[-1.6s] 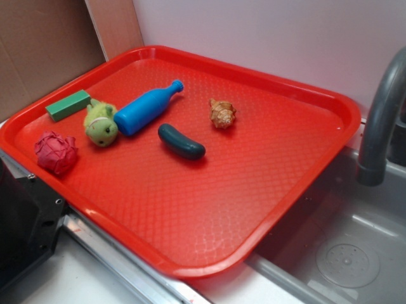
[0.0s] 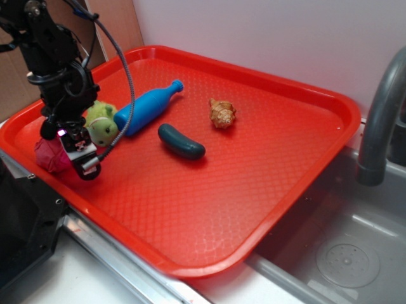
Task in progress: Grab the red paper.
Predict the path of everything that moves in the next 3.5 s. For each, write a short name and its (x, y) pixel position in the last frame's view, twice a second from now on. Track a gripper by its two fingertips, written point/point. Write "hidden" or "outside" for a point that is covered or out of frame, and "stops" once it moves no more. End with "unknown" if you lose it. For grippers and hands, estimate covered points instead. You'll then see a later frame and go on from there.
crumpled red paper: (55, 152) (55, 151) (55, 151) (55, 151) (55, 151) (55, 150) (55, 147) (55, 143)
black robot gripper: (86, 166)/(69, 146) (66, 160)/(51, 140) (47, 153)/(34, 134) (38, 167)/(26, 145) (39, 170)/(27, 148) (40, 164)/(28, 143) (51, 165)/(39, 145) (62, 165)/(51, 146)

